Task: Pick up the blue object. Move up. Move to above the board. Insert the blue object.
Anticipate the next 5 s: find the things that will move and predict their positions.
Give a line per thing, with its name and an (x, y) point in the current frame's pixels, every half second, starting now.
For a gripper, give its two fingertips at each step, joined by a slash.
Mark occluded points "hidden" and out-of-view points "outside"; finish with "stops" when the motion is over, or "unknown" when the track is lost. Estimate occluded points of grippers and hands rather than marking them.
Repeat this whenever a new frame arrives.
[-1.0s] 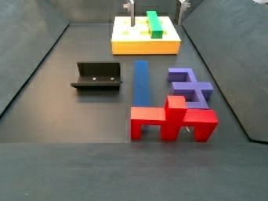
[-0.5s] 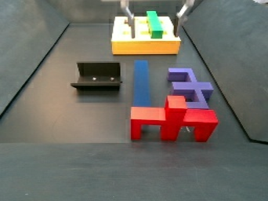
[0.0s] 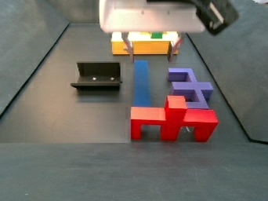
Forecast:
long blue bar: (142, 86) (142, 86) (142, 86) (142, 86) (144, 86) (148, 86) (147, 85) (145, 84) (143, 83) (148, 50) (153, 10)
gripper: (132, 59)/(167, 59) (133, 75)/(166, 75) (131, 84)/(162, 84) (132, 87)/(164, 87) (132, 88)/(163, 88) (140, 86)/(154, 86) (137, 86)/(151, 86) (136, 83)/(150, 83) (136, 83)/(149, 84) (134, 61)/(149, 61) outside

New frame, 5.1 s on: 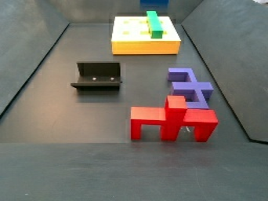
long blue bar: (154, 2) hidden hidden hidden hidden hidden hidden (133, 16) (134, 23) (135, 25) (135, 25)
gripper: outside outside outside outside outside outside (126, 9)/(136, 10) (127, 11)/(137, 12) (128, 19)/(138, 20) (129, 22)/(138, 23) (129, 24)/(138, 24)

